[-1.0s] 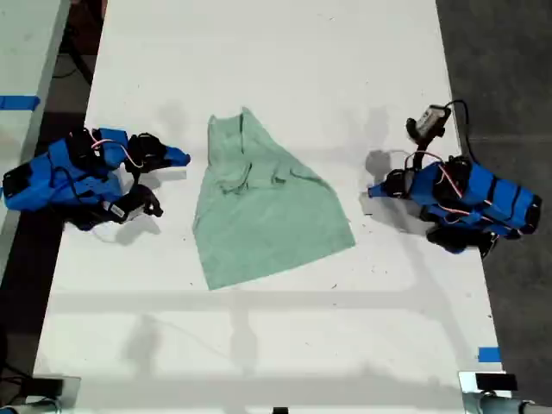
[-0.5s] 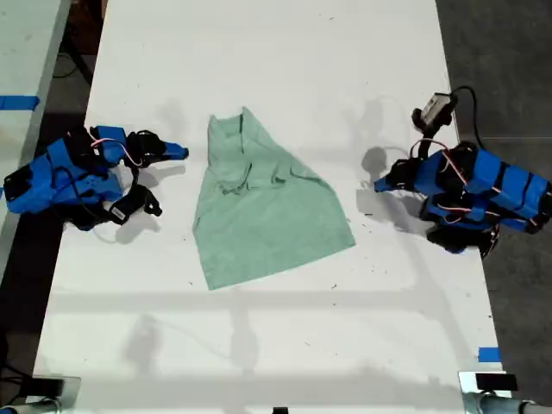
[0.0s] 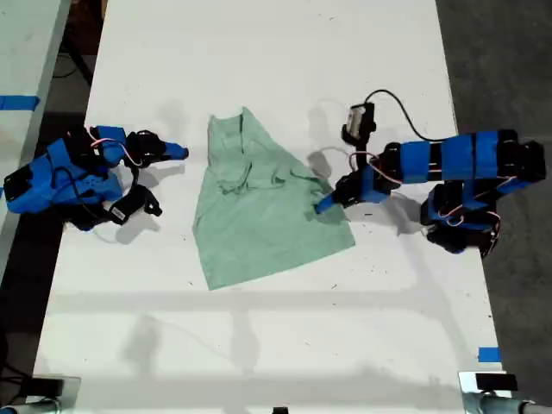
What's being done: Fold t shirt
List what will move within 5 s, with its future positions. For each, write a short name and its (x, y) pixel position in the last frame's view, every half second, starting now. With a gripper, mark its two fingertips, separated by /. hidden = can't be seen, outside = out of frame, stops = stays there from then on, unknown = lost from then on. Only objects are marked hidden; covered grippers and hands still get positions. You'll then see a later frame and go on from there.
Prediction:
light green t-shirt: (262, 208) (262, 208) (262, 208) (279, 212) (296, 218) (279, 225) stops
robot's right gripper: (343, 204)/(323, 206) (344, 211)/(326, 212) (344, 214)/(329, 217) (354, 215)/(352, 215) (354, 217)/(352, 218) (308, 248)/(302, 252) (326, 224)/(305, 234) (377, 209)/(375, 209) stops

